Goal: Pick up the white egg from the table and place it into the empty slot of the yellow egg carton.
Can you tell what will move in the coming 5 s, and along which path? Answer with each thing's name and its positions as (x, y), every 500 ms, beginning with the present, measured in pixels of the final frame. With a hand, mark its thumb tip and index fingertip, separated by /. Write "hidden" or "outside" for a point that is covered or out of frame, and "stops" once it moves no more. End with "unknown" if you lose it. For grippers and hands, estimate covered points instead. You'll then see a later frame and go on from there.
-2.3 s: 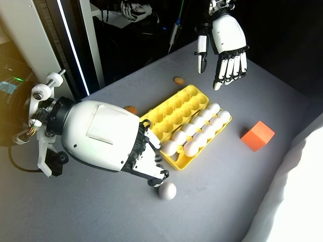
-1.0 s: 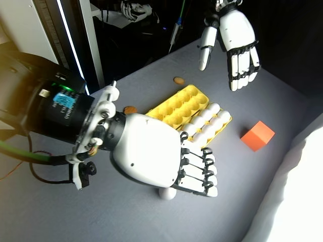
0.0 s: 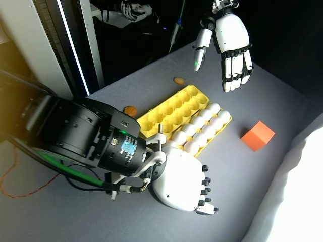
left robot hand: (173, 173)/(196, 175) (169, 178)/(188, 180) (163, 183)/(180, 184) (160, 187)/(177, 187) (160, 187)/(176, 187) (160, 188)/(175, 188) (167, 187)/(183, 187) (173, 181)/(189, 181) (178, 166)/(194, 165) (180, 154)/(196, 153) (178, 151)/(193, 150)

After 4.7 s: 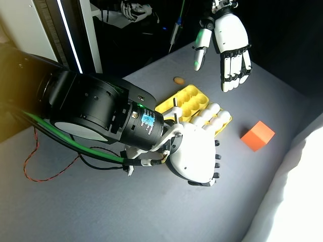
left robot hand: (180, 151)/(195, 150) (176, 151)/(192, 149) (174, 156)/(189, 154) (174, 158)/(189, 156) (174, 158)/(189, 157) (173, 158)/(190, 157) (172, 158)/(193, 157) (172, 158)/(201, 158) (176, 160)/(214, 164) (170, 159)/(214, 167) (156, 156)/(195, 163)

